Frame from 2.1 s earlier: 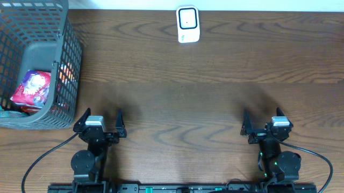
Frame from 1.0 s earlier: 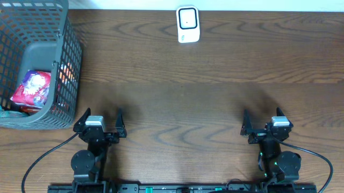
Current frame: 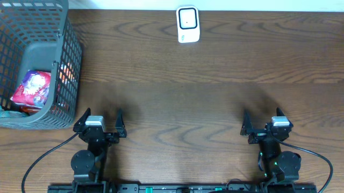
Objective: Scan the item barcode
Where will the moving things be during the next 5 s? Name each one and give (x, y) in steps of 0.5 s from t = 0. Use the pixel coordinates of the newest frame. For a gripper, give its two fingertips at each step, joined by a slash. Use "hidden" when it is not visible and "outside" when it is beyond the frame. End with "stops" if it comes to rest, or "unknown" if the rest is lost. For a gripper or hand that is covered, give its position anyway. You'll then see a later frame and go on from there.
left gripper: (89, 108)/(120, 109) (89, 108)/(120, 109) (97, 104)/(126, 113) (104, 100)/(132, 117) (77, 56)/(113, 62) (33, 25)/(63, 35) (6, 17)/(23, 38) (18, 28)/(34, 46) (23, 36)/(37, 51) (28, 46)/(42, 56) (33, 58)/(47, 64)

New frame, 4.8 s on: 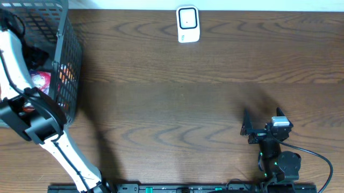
left gripper: (33, 51)/(47, 59) (33, 65)/(47, 71) (33, 70)/(47, 75) (32, 73)/(47, 78) (31, 77)/(46, 81) (33, 80)/(43, 83) (34, 66)/(44, 71) (33, 36)/(46, 46) (33, 42)/(48, 51) (35, 65)/(50, 70) (30, 78)/(46, 81)

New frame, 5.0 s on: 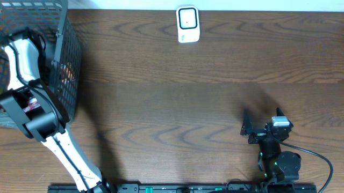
red and purple packet: (33, 94) (35, 95) (38, 92) (40, 91) (40, 91) (40, 91) (40, 92) (37, 92) (27, 67) (76, 44) (141, 23)
left gripper: (30, 78)/(46, 81) (33, 82)/(44, 85) (31, 57)/(39, 62) (29, 41)/(40, 50) (30, 45)/(46, 56) (34, 57)/(49, 64) (33, 79)/(49, 83) (35, 83)/(43, 85) (25, 53)/(34, 58) (74, 36)/(85, 40) (139, 23)/(152, 25)

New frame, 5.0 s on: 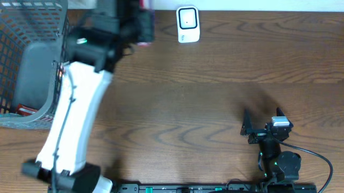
red and purple packet: (141, 23) (175, 59) (196, 74) (202, 76) stops
left gripper: (139, 23)/(152, 25) (174, 55)/(187, 57) (189, 66)/(206, 68) (182, 53)/(200, 57) (155, 33)/(170, 46) (128, 13)/(139, 34) (44, 9)/(60, 31) (5, 39)/(16, 48) (3, 62)/(17, 69) (20, 77)/(33, 83) (30, 87)/(42, 93)

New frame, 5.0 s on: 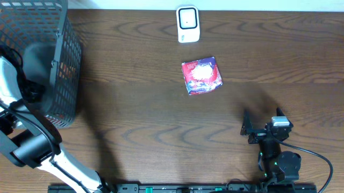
orange-red snack bar: (40, 115) (40, 115) (40, 114) (40, 113) (40, 113) (36, 106) (16, 74) (27, 31) (142, 41) (170, 69) (179, 76)
left gripper: (30, 87)/(42, 93) (31, 97)/(43, 103) (33, 102)/(41, 109) (35, 107)/(39, 112) (35, 107)/(39, 112) (32, 101)/(35, 106) (15, 69)/(19, 76) (29, 31)/(35, 41) (140, 42)/(147, 43) (167, 71)/(174, 72) (175, 77)/(183, 78)

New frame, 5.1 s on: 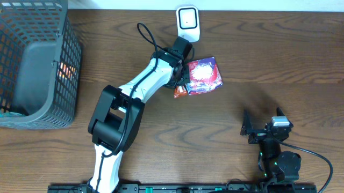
left gripper: (176, 77)/(184, 78) (180, 76)/(188, 77) (178, 77)/(188, 77) (175, 69)/(187, 70) (173, 60)/(185, 61) (140, 57)/(152, 60) (86, 60)/(98, 64) (32, 62)/(44, 69) (17, 73)/(29, 79) (18, 84)/(29, 89) (12, 93)/(23, 96)

